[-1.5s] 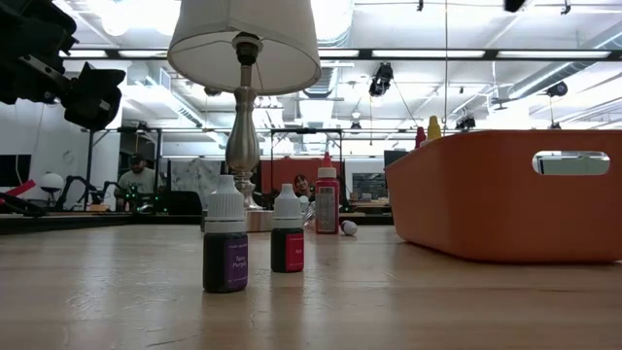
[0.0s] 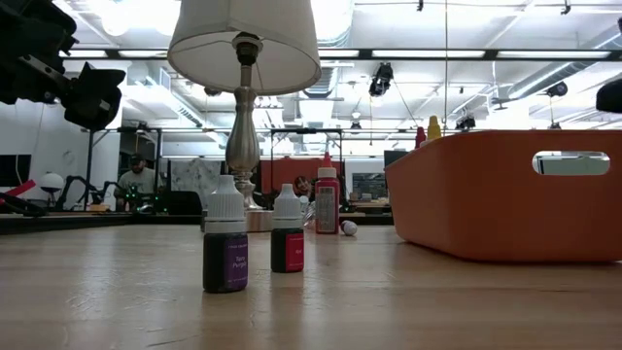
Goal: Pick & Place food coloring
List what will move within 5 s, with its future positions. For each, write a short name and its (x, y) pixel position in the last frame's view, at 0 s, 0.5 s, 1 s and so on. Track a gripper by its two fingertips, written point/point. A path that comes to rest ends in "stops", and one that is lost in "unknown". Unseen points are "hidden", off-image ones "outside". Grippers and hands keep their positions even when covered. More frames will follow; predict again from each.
robot's right gripper: outside outside outside outside outside outside outside outside outside outside (544, 101)/(533, 105)

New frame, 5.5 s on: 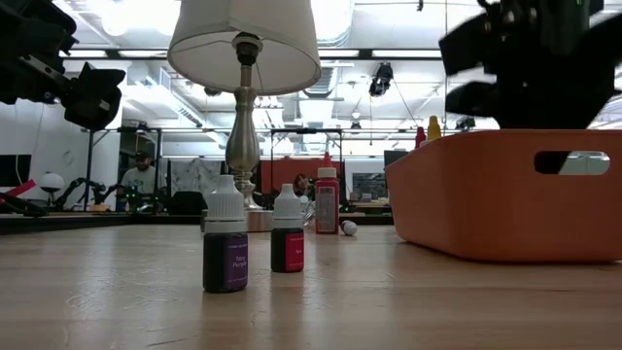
robot's right gripper: (537, 182)/(526, 182) (523, 210)/(514, 208) (542, 215)/(523, 213) (547, 200)/(514, 199) (507, 108)/(471, 110) (425, 86)/(396, 77) (397, 102)/(371, 89) (399, 143)/(374, 127) (382, 162)/(358, 147) (387, 172)/(363, 155) (378, 202)/(355, 188)

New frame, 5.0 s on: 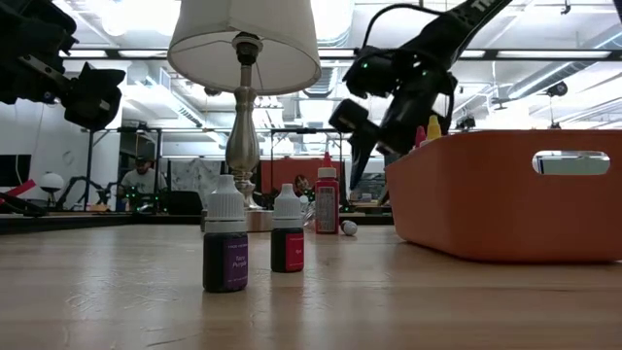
small white-capped food coloring bottle: (348, 227) (348, 227) (345, 227) (341, 227) (339, 227) stops
robot's right gripper: (377, 203)/(353, 189) (369, 219)/(345, 206) (370, 226)/(346, 213) (353, 228)/(329, 215) (346, 231)/(320, 218) (346, 231)/(319, 219) (346, 231)/(322, 221) (344, 231)/(323, 223) (346, 232)/(329, 225) (337, 226)/(330, 223) (334, 224)/(330, 222)

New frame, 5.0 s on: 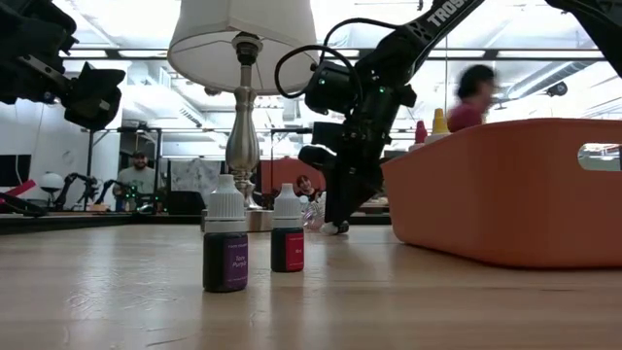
small white-capped food coloring bottle: (335, 227) (339, 227) (341, 227) (344, 214) (355, 181) (404, 124) (440, 109) (475, 94) (495, 84) (505, 106) (508, 122)
robot's right gripper: (335, 224)/(330, 222) (339, 228)/(329, 224) (340, 233)/(332, 230) (342, 228)/(337, 227) (351, 185)/(346, 184) (399, 128)/(395, 128) (481, 114)/(477, 116) (487, 93)/(483, 98) (481, 67)/(476, 73) (506, 115)/(500, 119) (505, 130)/(497, 132)

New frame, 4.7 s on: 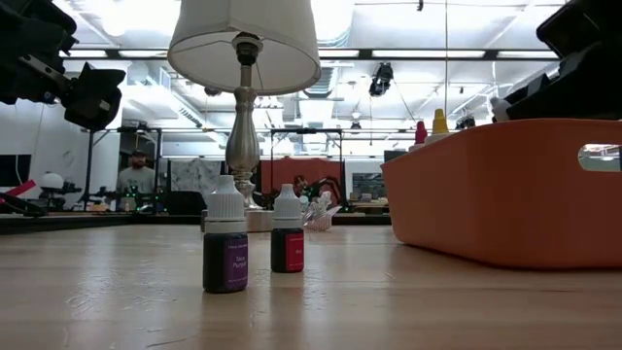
robot's right gripper: (503, 119)/(496, 122) (506, 127)/(498, 129) (501, 112)/(493, 114) (500, 121)/(494, 124) (514, 146)/(505, 147) (520, 167)/(512, 168) (526, 174)/(509, 175) (526, 181)/(512, 182) (518, 126)/(494, 132) (446, 40)/(425, 54) outside/(363, 9)

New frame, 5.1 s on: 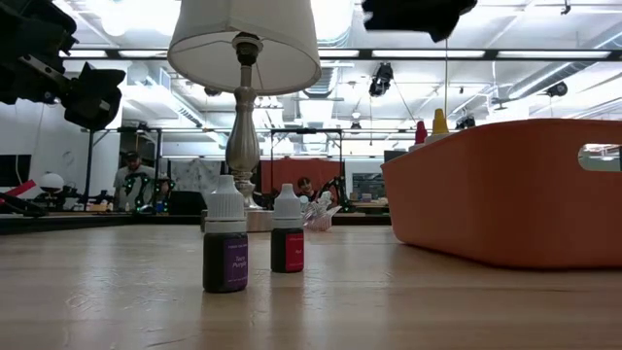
robot's right gripper: (362, 11)/(365, 26) (378, 26)/(387, 39) (454, 47)/(470, 56) (557, 36)/(573, 50) outside outside outside outside outside outside outside

